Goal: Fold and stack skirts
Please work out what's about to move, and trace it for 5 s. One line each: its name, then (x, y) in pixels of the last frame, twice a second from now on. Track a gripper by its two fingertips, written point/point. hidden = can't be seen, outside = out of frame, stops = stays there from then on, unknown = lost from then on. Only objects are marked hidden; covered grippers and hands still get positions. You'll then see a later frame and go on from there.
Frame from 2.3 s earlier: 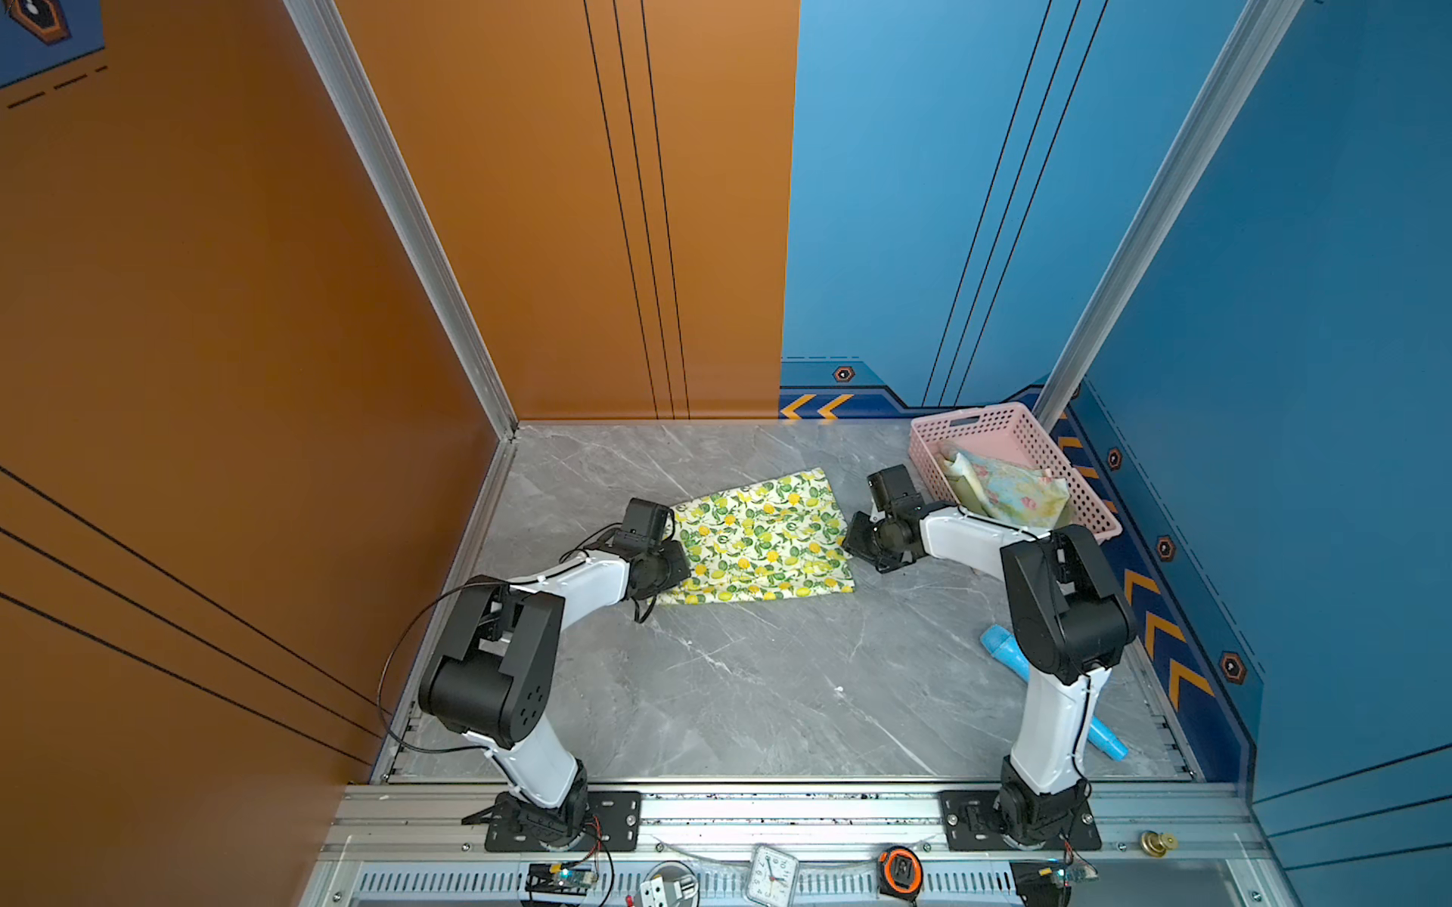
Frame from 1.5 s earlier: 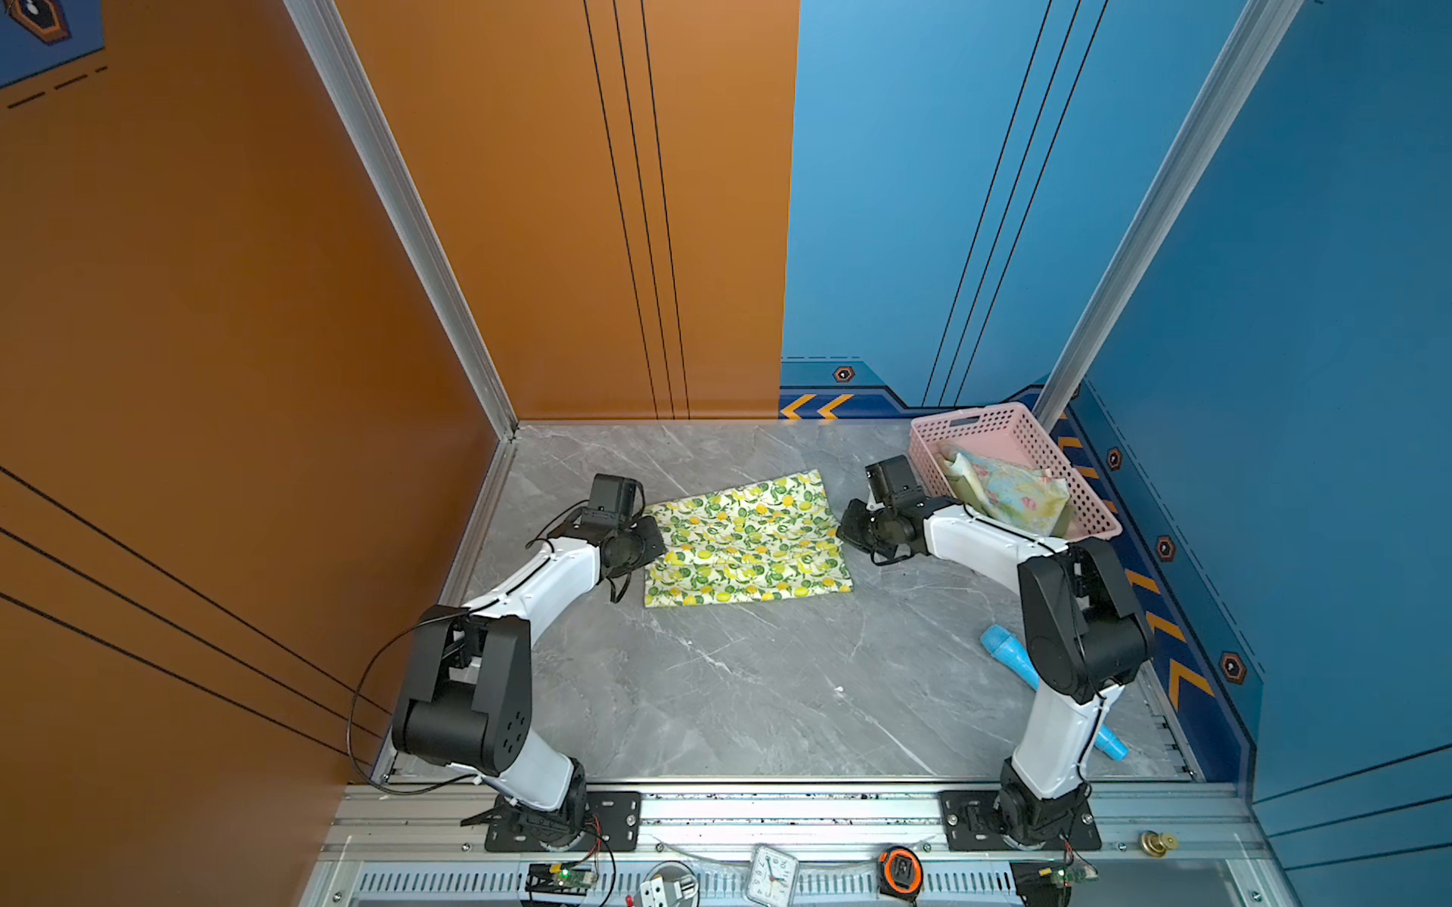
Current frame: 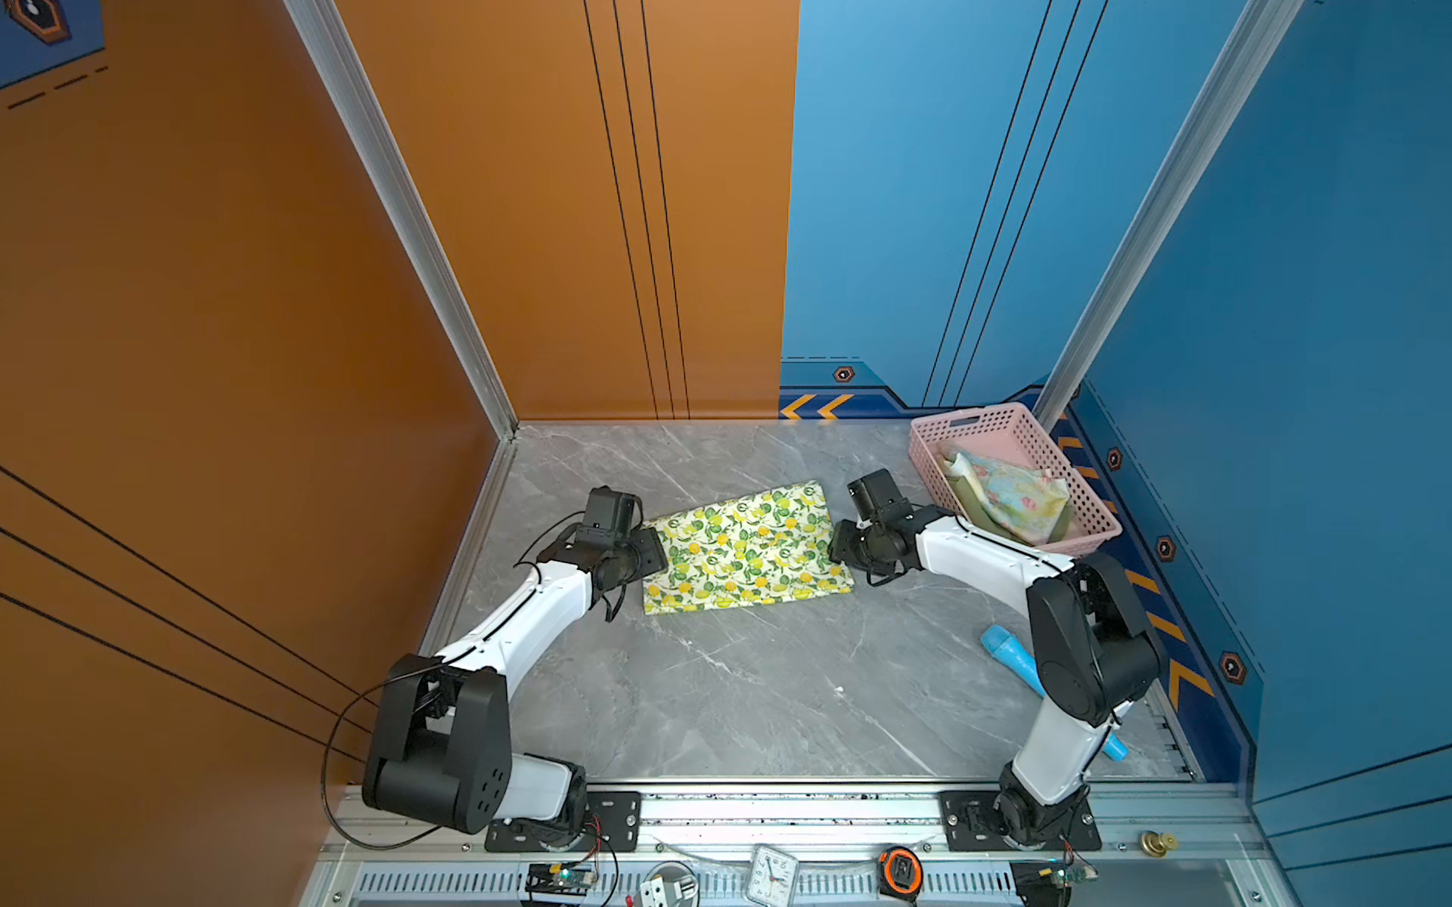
robot's left gripper: (626, 565)/(662, 551) (668, 540)/(701, 528) (685, 515)/(709, 494) (674, 515)/(688, 492) (666, 518)/(678, 497) (662, 511)/(680, 486) (633, 497)/(664, 476) (622, 579)/(658, 560) (649, 603)/(685, 590) (622, 595)/(658, 577) (630, 587)/(665, 570)
robot's right gripper: (828, 551)/(854, 558) (758, 506)/(785, 512) (709, 485)/(734, 500) (714, 480)/(733, 501) (780, 459)/(793, 484) (825, 447)/(848, 470) (801, 464)/(837, 474) (813, 502)/(851, 510) (828, 497)/(865, 508) (818, 513)/(854, 521) (815, 535)/(844, 538)

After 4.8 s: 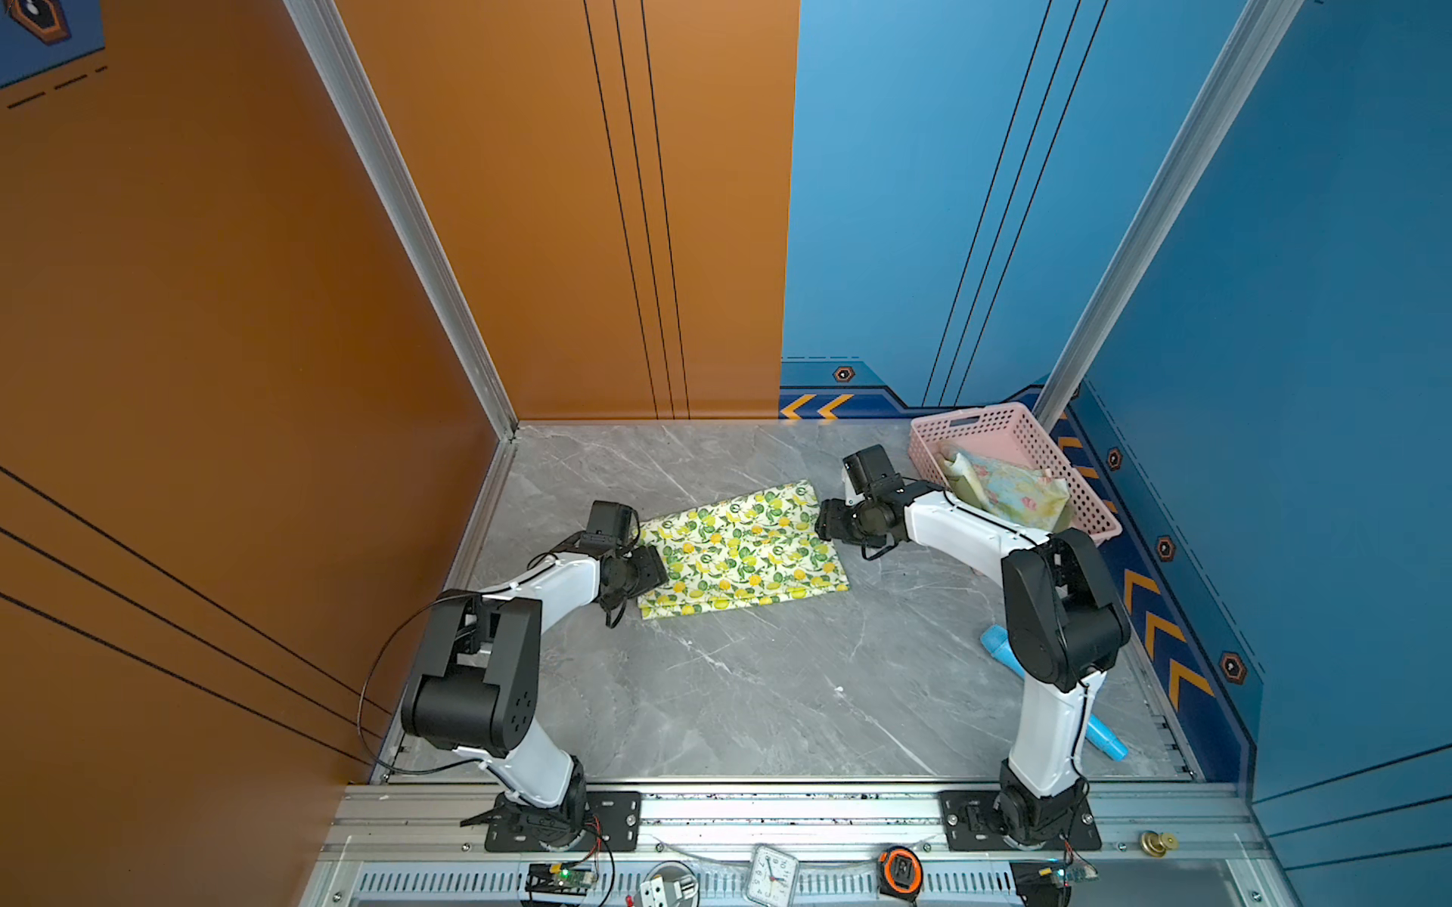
lemon-print skirt: (749, 556) (749, 556) (749, 556) (751, 548) (732, 545) (723, 542) stops
robot's left gripper: (629, 591)/(663, 573) (630, 588)/(665, 570) (642, 579)/(672, 567) (653, 569)/(654, 568) (636, 546)/(637, 546) (668, 504)/(670, 504) (737, 518)/(738, 518) (749, 486)/(791, 506) (707, 501)/(746, 509) (647, 555)/(685, 553) (646, 563)/(683, 559)
robot's right gripper: (817, 528)/(848, 533) (813, 542)/(837, 544) (814, 543)/(834, 544) (816, 537)/(835, 540) (810, 531)/(825, 535) (785, 538)/(786, 539) (763, 540)/(764, 540) (764, 529)/(775, 539) (770, 523)/(788, 537) (756, 535)/(790, 531) (740, 521)/(773, 502)

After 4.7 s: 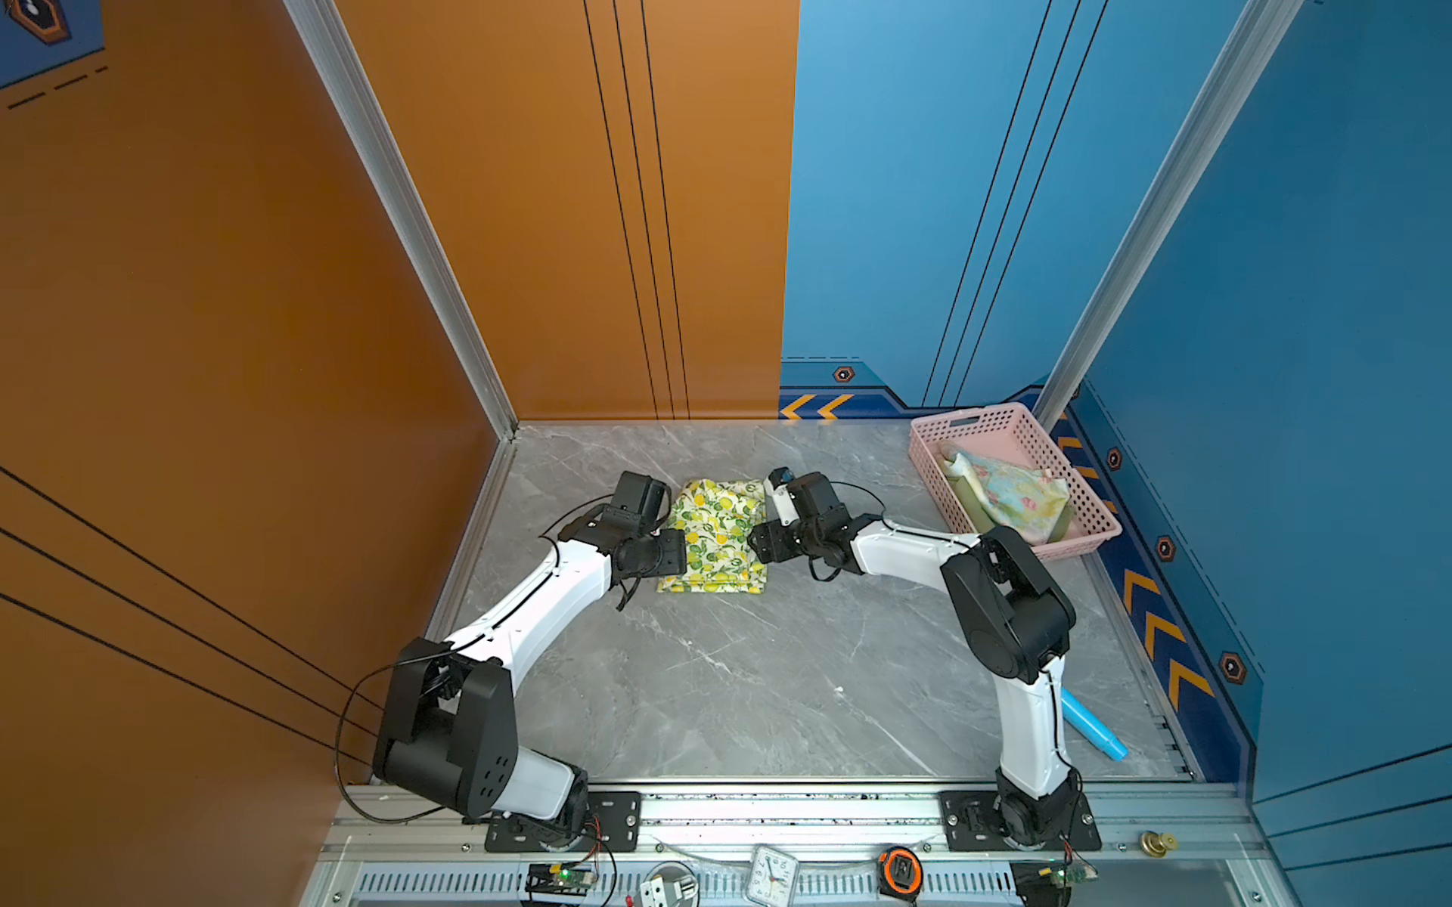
lemon-print skirt: (717, 540) (717, 540) (717, 540) (726, 529) (728, 527) (728, 528) (730, 528) (732, 527) (734, 531) (741, 554) (740, 570)
robot's left gripper: (645, 559)/(683, 555) (646, 562)/(684, 558) (647, 562)/(684, 558) (648, 556)/(685, 552) (672, 558)/(708, 557) (703, 559)/(738, 561) (713, 569)/(746, 571) (722, 571)/(754, 572) (730, 571)/(765, 571) (682, 520)/(717, 511) (711, 514)/(737, 507)
robot's right gripper: (750, 540)/(784, 529) (731, 504)/(762, 484) (732, 517)/(744, 507) (742, 485)/(749, 480) (750, 496)/(767, 487) (751, 492)/(788, 476) (744, 493)/(775, 480) (750, 493)/(773, 488) (763, 489)/(764, 489) (773, 514)/(774, 513) (768, 525)/(769, 524)

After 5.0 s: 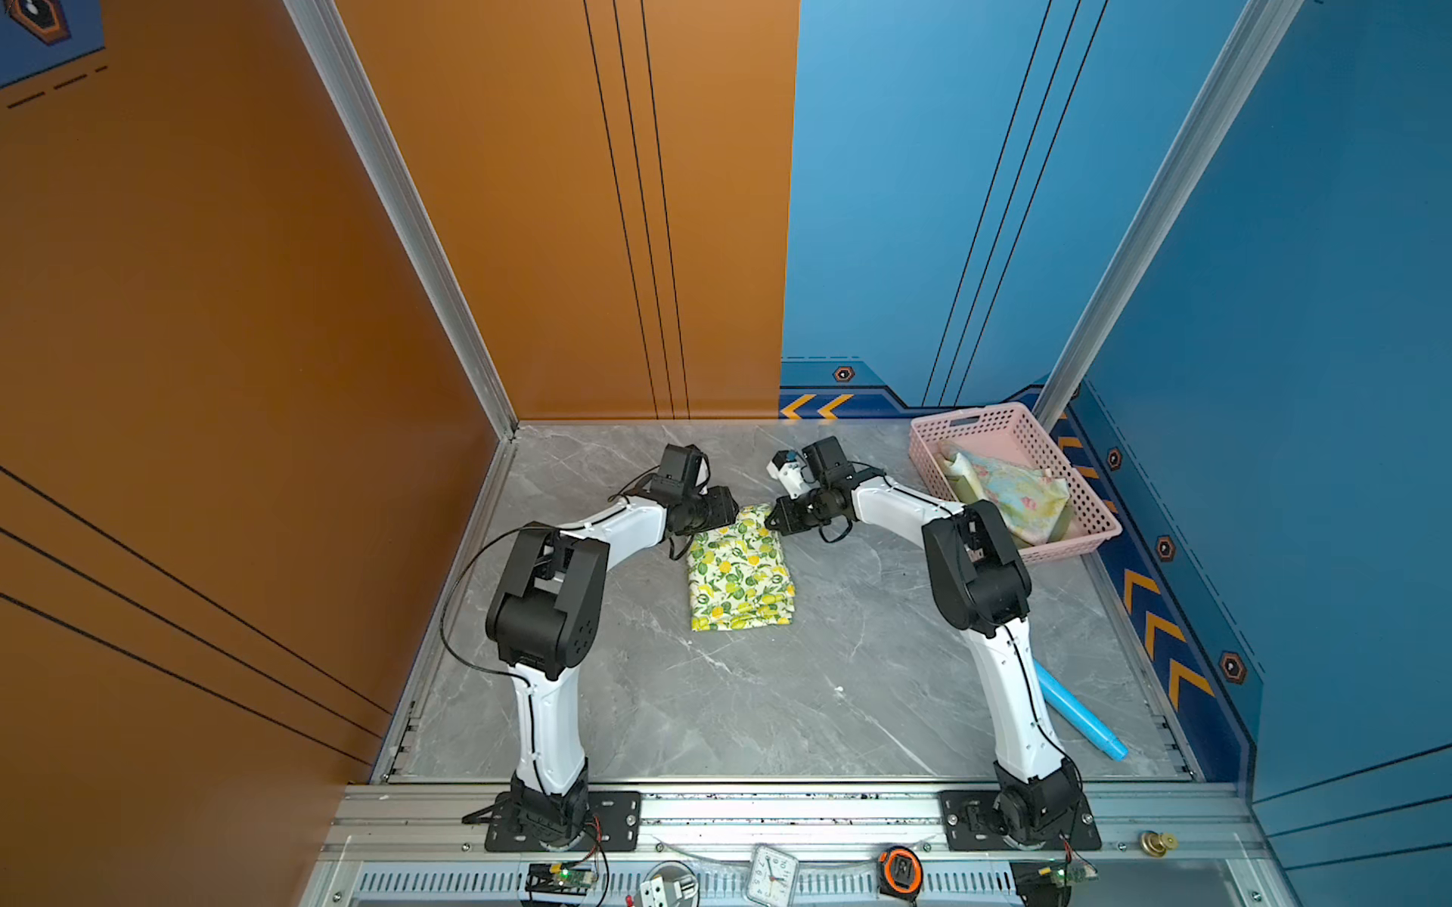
lemon-print skirt: (740, 571) (740, 571) (700, 570) (676, 569) (672, 567) (672, 567) (672, 567) (648, 556) (620, 528) (585, 497) (558, 475)
robot's left gripper: (712, 515)/(737, 508) (688, 511)/(718, 501) (650, 540)/(687, 528) (649, 574)/(688, 570) (686, 570)/(721, 584) (686, 585)/(712, 599) (687, 589)/(709, 599) (678, 583)/(681, 584) (650, 551)/(653, 552) (615, 514)/(617, 515) (591, 489)/(594, 489)
robot's right gripper: (768, 525)/(769, 524) (769, 524)/(770, 524) (763, 532)/(765, 532) (709, 522)/(734, 536) (789, 474)/(812, 497) (816, 445)/(838, 469) (822, 435)/(846, 457) (829, 426)/(856, 445) (829, 418)/(857, 436) (804, 435)/(835, 447) (792, 443)/(824, 451)

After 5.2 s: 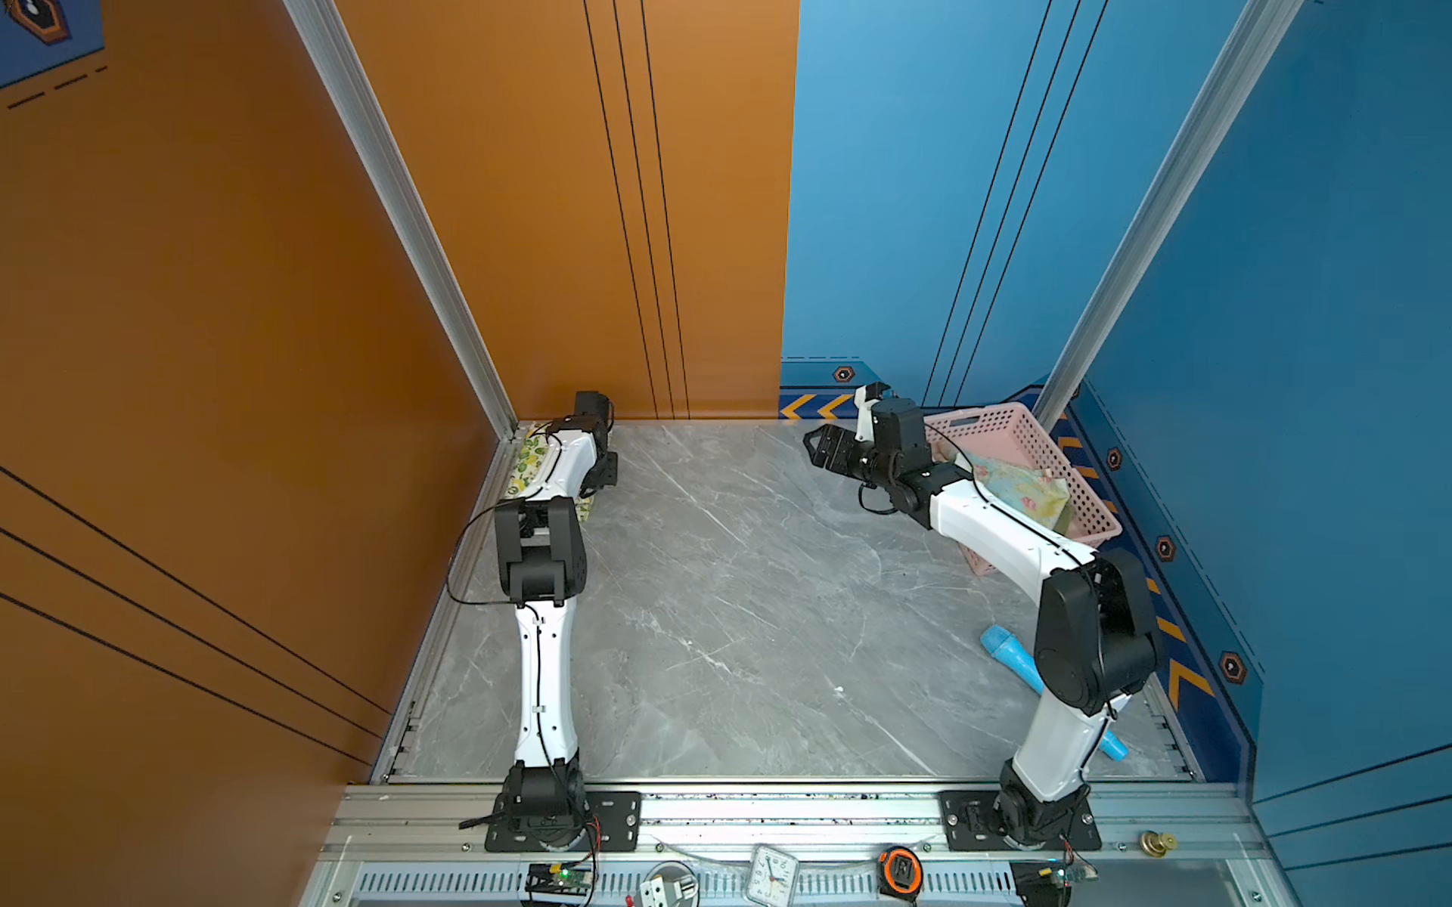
pastel floral skirt: (1010, 490) (1010, 490) (1012, 497) (1012, 497) (1013, 444) (958, 404) (834, 532) (810, 560) (810, 559) stops
robot's left gripper: (585, 482)/(592, 483) (596, 454)/(645, 455) (644, 430)/(696, 435) (651, 423)/(706, 429) (643, 442)/(700, 448) (611, 490)/(670, 494) (591, 518)/(648, 515) stops
robot's right gripper: (807, 438)/(840, 449) (922, 412)/(957, 433) (955, 436)/(991, 449) (970, 457)/(971, 458) (1028, 397)/(1030, 398) (991, 341)/(993, 342) (882, 464)/(920, 468) (815, 538)/(858, 528) (786, 609)/(815, 591) (793, 631)/(804, 624) (833, 552)/(834, 552)

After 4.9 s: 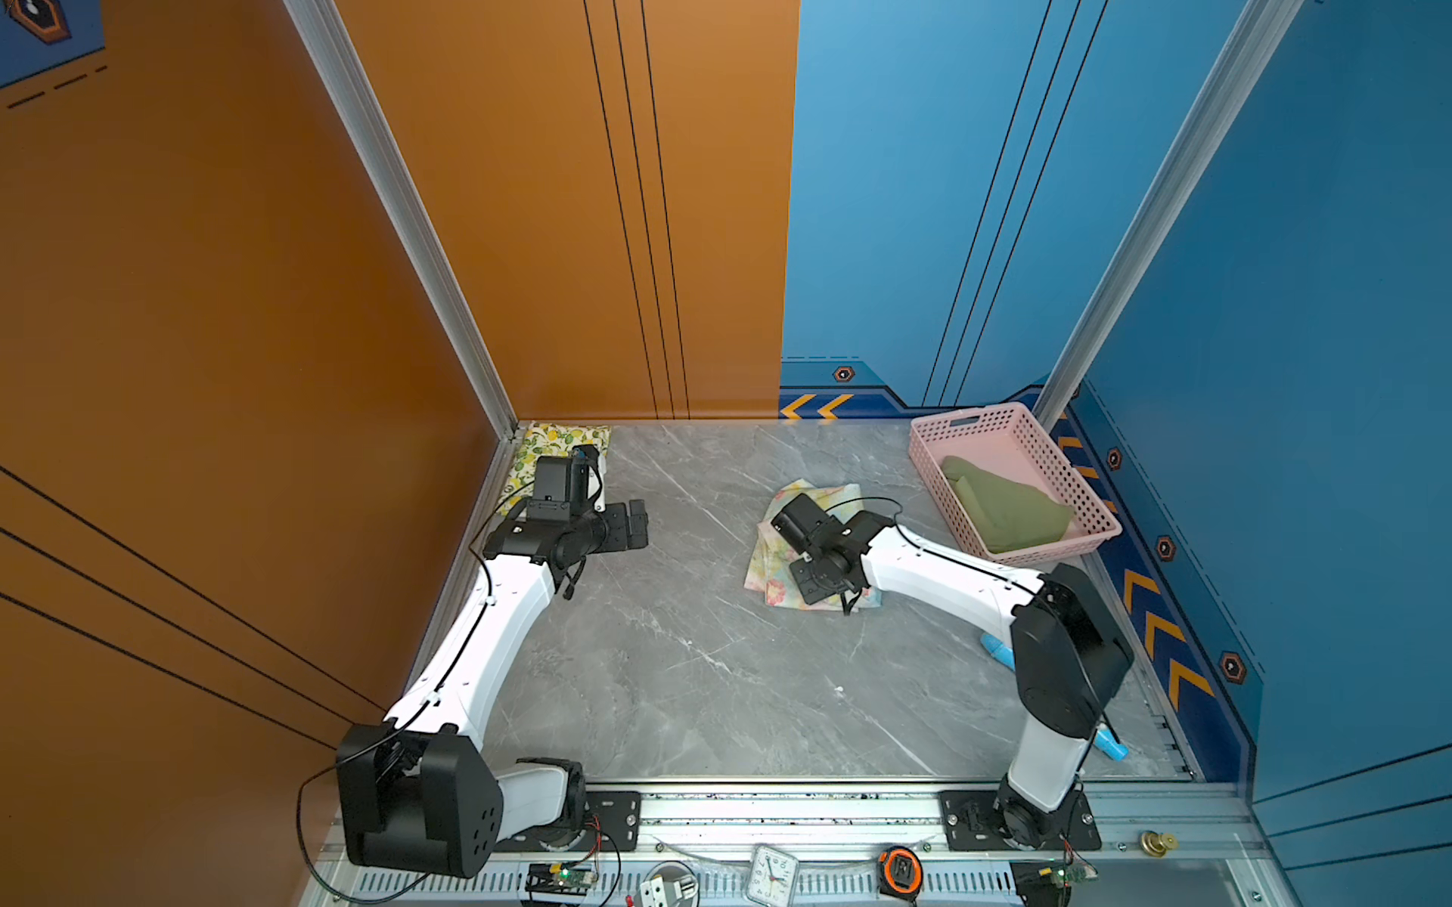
pastel floral skirt: (812, 549) (814, 544) (794, 512) (797, 512) (789, 495) (790, 512) (803, 560) (807, 571) stops
robot's left gripper: (589, 525)/(646, 519) (653, 537)/(708, 548) (695, 568)/(746, 581) (722, 558)/(765, 568) (740, 550)/(741, 551) (724, 529)/(725, 529) (678, 536)/(700, 535) (628, 569)/(676, 557) (652, 580)/(702, 576) (618, 554)/(671, 540) (595, 558)/(646, 540)
robot's right gripper: (822, 578)/(822, 577) (846, 494)/(847, 494) (822, 424)/(823, 424) (802, 417)/(803, 417) (813, 406)/(814, 406) (919, 372)/(920, 372) (834, 381)/(837, 381) (794, 441)/(837, 443) (800, 483)/(841, 484) (772, 515)/(819, 506) (767, 502)/(814, 491)

